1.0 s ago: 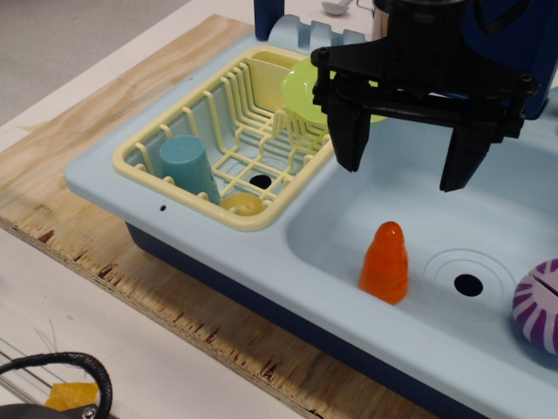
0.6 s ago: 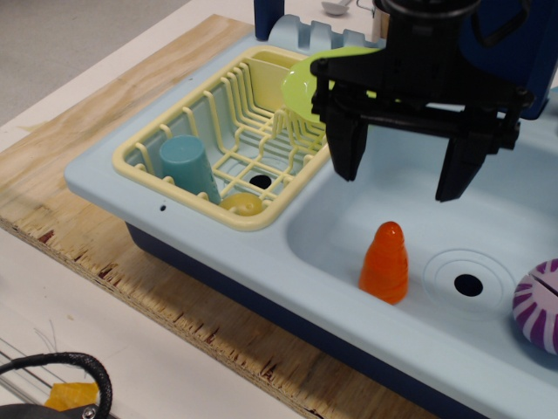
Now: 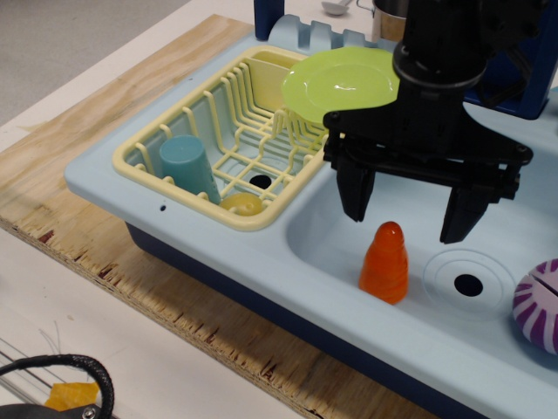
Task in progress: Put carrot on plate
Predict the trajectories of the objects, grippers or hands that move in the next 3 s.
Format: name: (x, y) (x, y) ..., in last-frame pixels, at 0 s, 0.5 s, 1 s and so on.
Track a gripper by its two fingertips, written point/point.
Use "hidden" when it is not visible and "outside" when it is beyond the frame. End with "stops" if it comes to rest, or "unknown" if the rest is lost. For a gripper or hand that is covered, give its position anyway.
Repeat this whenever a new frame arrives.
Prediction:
orange toy carrot: (385, 265) (386, 266) (393, 271) (395, 244) (396, 138) (361, 81) (336, 47)
black robot gripper: (357, 219)/(447, 242) (350, 243)/(432, 260) (371, 264)/(421, 275) (373, 235)/(425, 247) (374, 128)/(427, 141) (338, 74)/(388, 83) (311, 41)/(359, 47)

